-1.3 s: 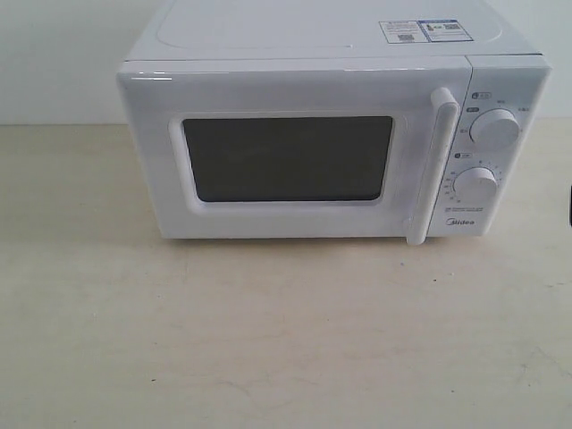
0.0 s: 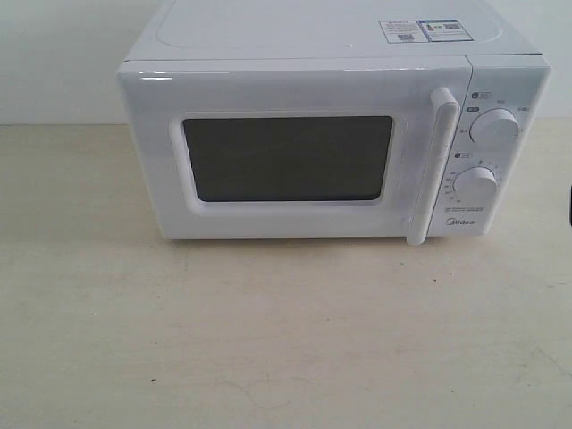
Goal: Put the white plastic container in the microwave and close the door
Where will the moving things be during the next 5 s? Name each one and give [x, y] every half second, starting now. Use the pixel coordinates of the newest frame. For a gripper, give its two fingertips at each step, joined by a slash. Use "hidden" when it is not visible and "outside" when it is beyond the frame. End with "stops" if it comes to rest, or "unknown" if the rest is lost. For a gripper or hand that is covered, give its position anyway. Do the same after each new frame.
robot's right gripper: [567, 200]/[567, 200] [567, 200]/[567, 200] [568, 200]/[568, 200] outside outside outside outside outside outside outside outside

